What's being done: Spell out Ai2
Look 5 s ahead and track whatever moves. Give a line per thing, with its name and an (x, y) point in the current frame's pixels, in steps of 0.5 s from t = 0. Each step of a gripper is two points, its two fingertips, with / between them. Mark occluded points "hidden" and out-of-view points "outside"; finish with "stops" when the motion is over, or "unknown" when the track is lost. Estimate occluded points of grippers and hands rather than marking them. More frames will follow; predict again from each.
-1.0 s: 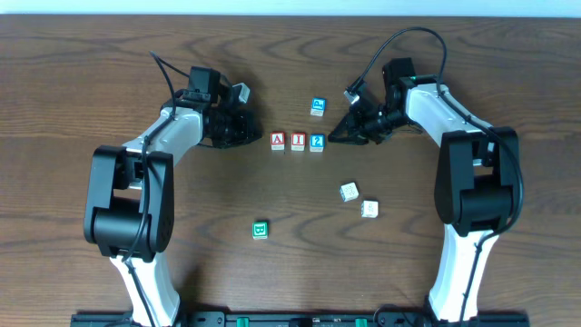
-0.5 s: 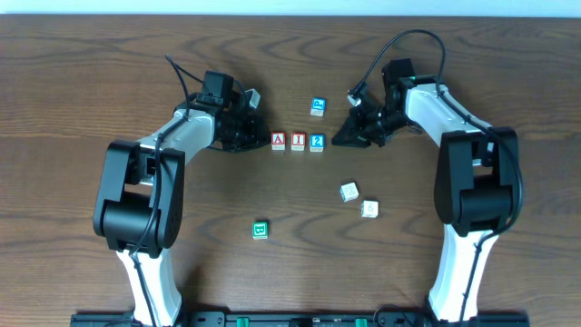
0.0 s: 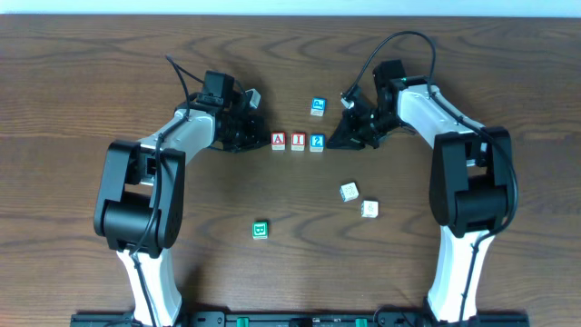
robot's left gripper: (271, 138)/(271, 138) (275, 138)/(276, 137) (276, 135)/(277, 135) (281, 135)/(281, 135) (275, 133)/(275, 133) (252, 112)/(253, 112) (209, 168)/(210, 169) (184, 243)/(228, 267) (185, 252)/(228, 272) (172, 225)/(219, 249) (178, 207)/(221, 222)
robot's right gripper: (329, 145)/(329, 145) (323, 146)/(323, 146) (323, 143)/(323, 143) (322, 142)/(322, 142) (324, 142)/(324, 142) (361, 123)/(361, 123) (398, 175)/(398, 175) (396, 295)/(439, 273) (396, 301)/(439, 280) stops

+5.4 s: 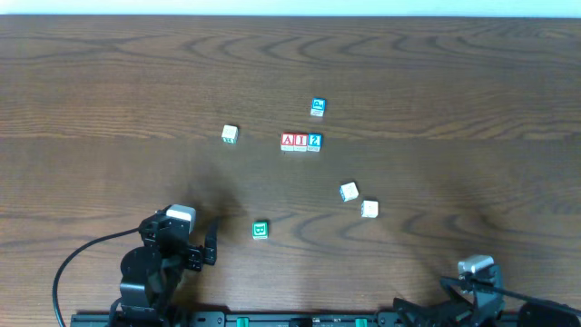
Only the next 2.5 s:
robot's right gripper: (396, 301)/(438, 280) (396, 301)/(438, 280) (407, 260)/(458, 239) (400, 243)/(450, 221) (386, 248)/(428, 226) (386, 248)/(428, 226)

